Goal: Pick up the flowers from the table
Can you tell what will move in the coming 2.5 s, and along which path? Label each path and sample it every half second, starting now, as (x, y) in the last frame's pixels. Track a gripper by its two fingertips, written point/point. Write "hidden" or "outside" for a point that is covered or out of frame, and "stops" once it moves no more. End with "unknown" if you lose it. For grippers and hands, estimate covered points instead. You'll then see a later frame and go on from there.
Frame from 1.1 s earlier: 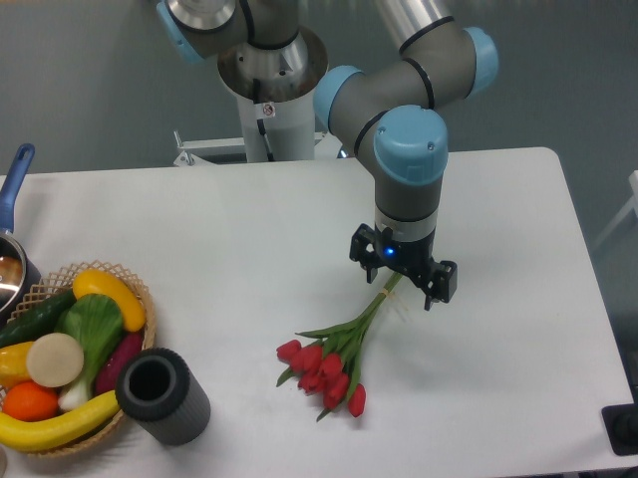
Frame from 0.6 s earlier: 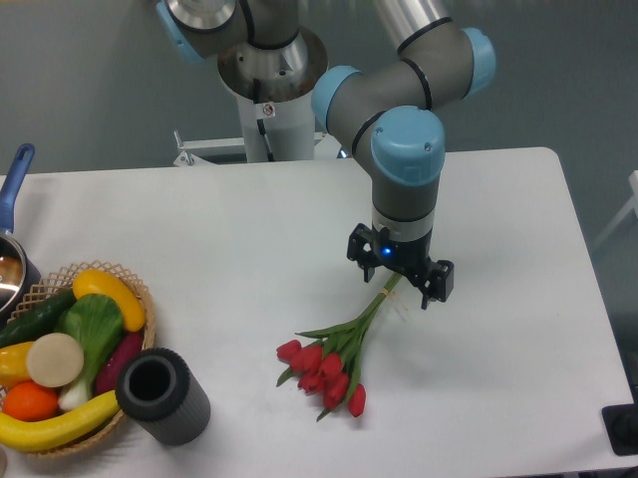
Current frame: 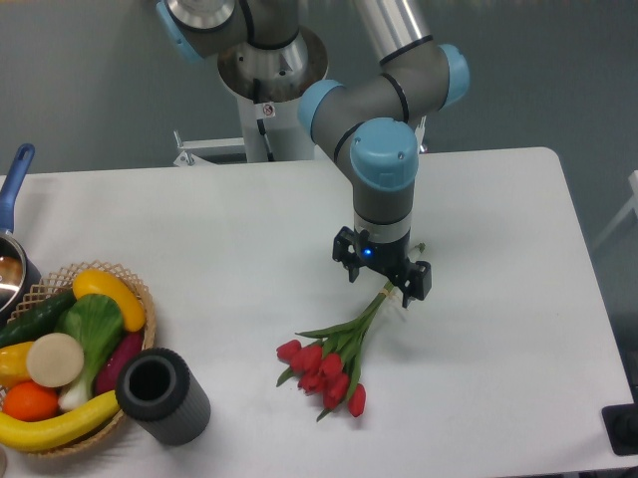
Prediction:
bunch of red tulips: (345, 341) (345, 341) (345, 341) (349, 342) (356, 345) (362, 348)
gripper: (404, 301)/(355, 278) (392, 312)/(347, 287) (388, 319)/(345, 294) (367, 311)/(366, 311) (370, 308)/(370, 308) (389, 312)/(389, 312)

